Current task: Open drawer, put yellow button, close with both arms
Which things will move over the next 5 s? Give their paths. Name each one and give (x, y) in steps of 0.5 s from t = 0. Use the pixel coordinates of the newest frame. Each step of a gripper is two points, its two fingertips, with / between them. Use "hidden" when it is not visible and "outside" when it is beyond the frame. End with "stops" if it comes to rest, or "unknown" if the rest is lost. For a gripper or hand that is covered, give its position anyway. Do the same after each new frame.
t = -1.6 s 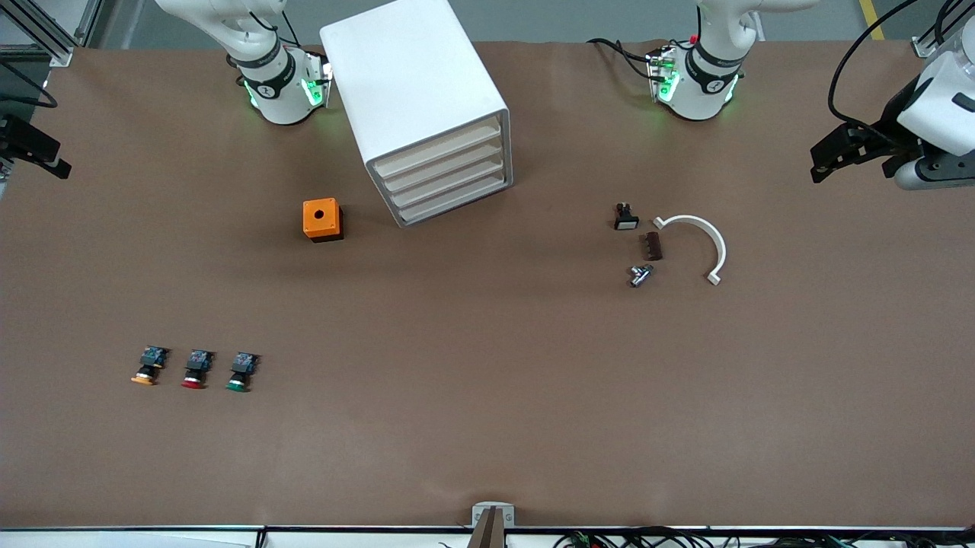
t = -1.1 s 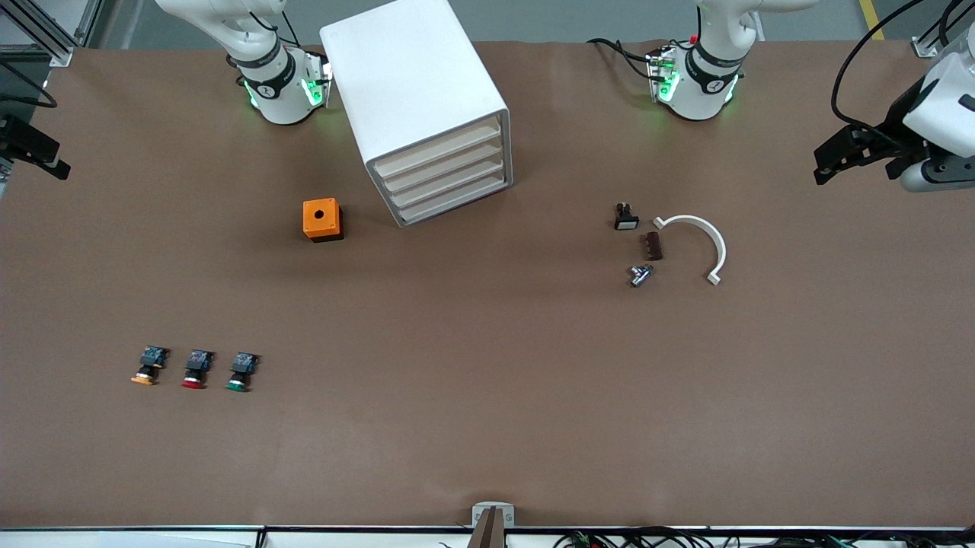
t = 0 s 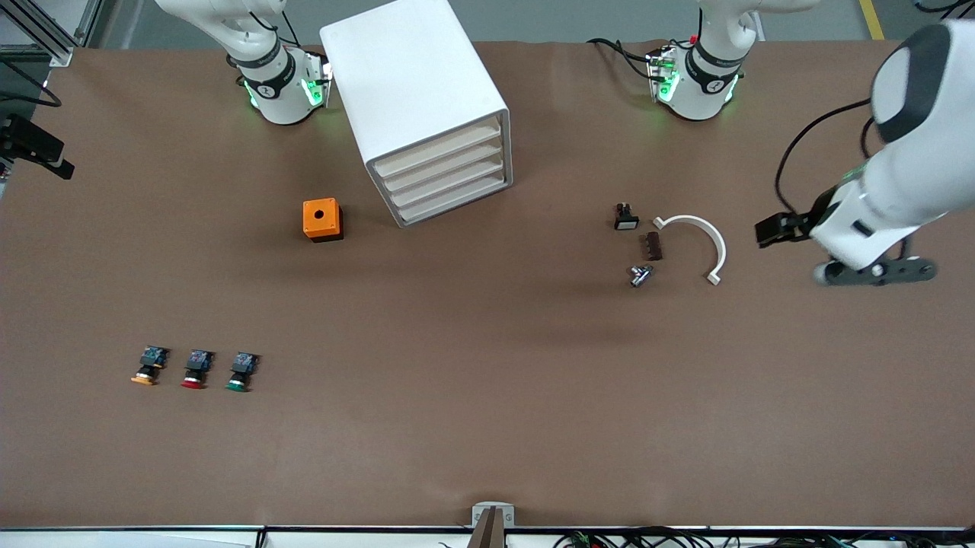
white cabinet drawer: (414, 88) (414, 88) (414, 88) (414, 88) (414, 88) (414, 88) (414, 88) (414, 88) (417, 96) (430, 123) (447, 158)
robot's left gripper: (761, 240)/(819, 236) (656, 283)/(705, 271) (585, 293)/(617, 261) (526, 260)/(538, 220) (488, 207)/(490, 169) (468, 180)/(464, 153) (458, 166)/(453, 145) (454, 161)/(448, 143) (443, 140)/(442, 137) (471, 184)/(470, 181) (477, 208)/(476, 201)
robot's right gripper: (5, 173)/(70, 174) (7, 173)/(73, 174) (8, 173)/(73, 174) (11, 173)/(75, 174) (29, 190)/(91, 191) (65, 282)/(118, 287) (70, 313)/(115, 322) (113, 336)/(151, 347) (125, 346)/(162, 356) (138, 349)/(174, 358) (151, 353)/(169, 357)

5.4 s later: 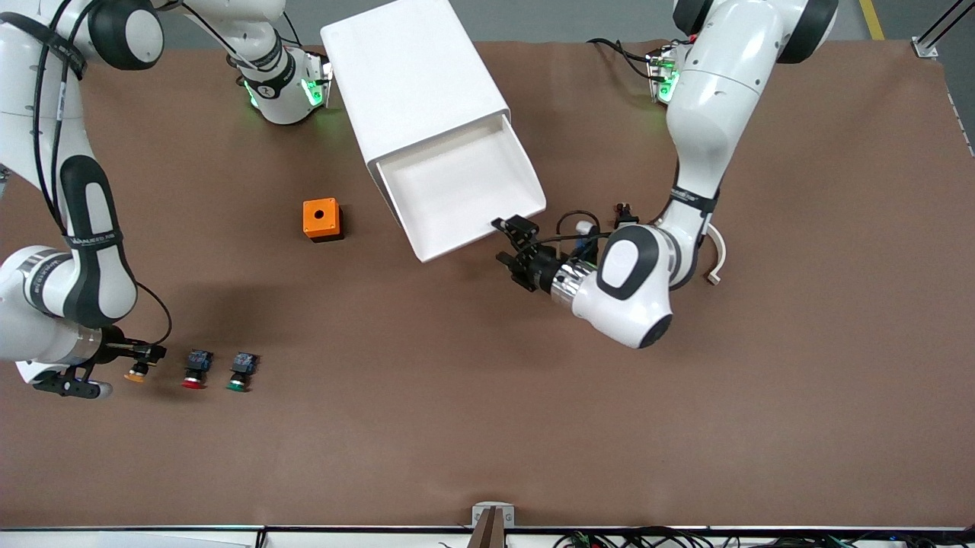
yellow push button: (142, 362) (131, 332) (230, 278) (363, 229) (434, 212) (462, 218) (471, 220) (473, 221) (474, 221) (474, 221) hidden
white cabinet drawer: (454, 175) (459, 186) (459, 186) (459, 186) (459, 186) (459, 186) (459, 186) (459, 186) (459, 186) (452, 173) (434, 134)
robot's left gripper: (498, 252)/(493, 222) (568, 316)/(567, 274) (621, 323)/(628, 280) (655, 319)/(678, 278) (645, 315)/(680, 285) (635, 321)/(678, 308) (611, 321)/(655, 312) (562, 312)/(605, 297) (507, 288)/(547, 266) (460, 247)/(503, 231) (432, 208)/(472, 192)
robot's right gripper: (143, 349)/(160, 352) (142, 312)/(158, 320) (246, 247)/(261, 262) (390, 201)/(403, 218) (457, 197)/(469, 213) (475, 205)/(487, 219) (479, 206)/(494, 225) (459, 208)/(493, 237) (338, 237)/(386, 257) (188, 250)/(242, 260) (71, 232)/(127, 238)

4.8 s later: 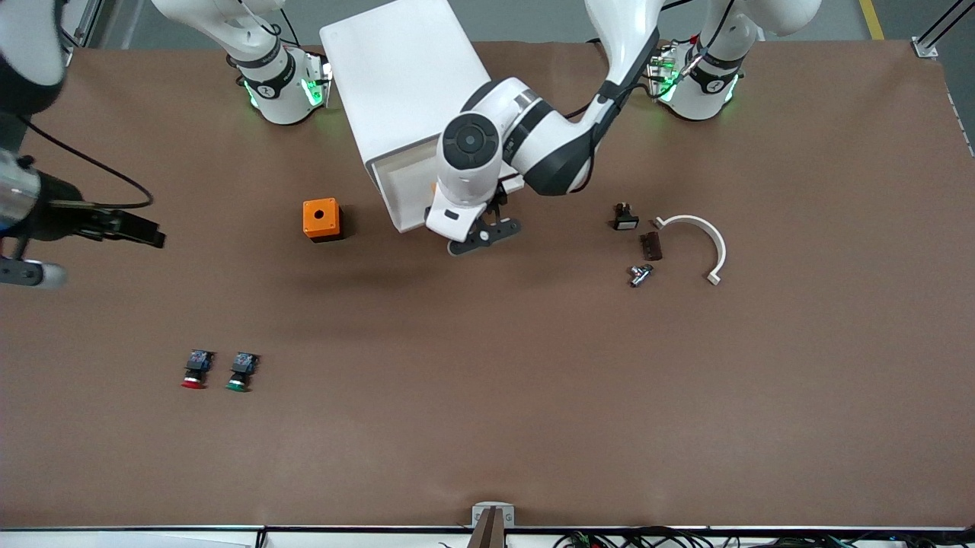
white cabinet drawer: (439, 146) (423, 110) (414, 90) stops
robot's left gripper: (443, 225)/(484, 209) (418, 184)/(458, 167) (419, 181)/(456, 160) (515, 285)/(551, 257) (636, 335)/(680, 308) (750, 312)/(805, 290) (850, 240)/(914, 228) (825, 187)/(891, 180) (812, 173)/(878, 169) (819, 163)/(886, 160) unknown
robot's right gripper: (109, 235)/(165, 242) (37, 229)/(92, 236) (28, 229)/(84, 237) (16, 216)/(74, 224) (9, 165)/(69, 172) (29, 158)/(87, 163) (18, 155)/(81, 162) stops

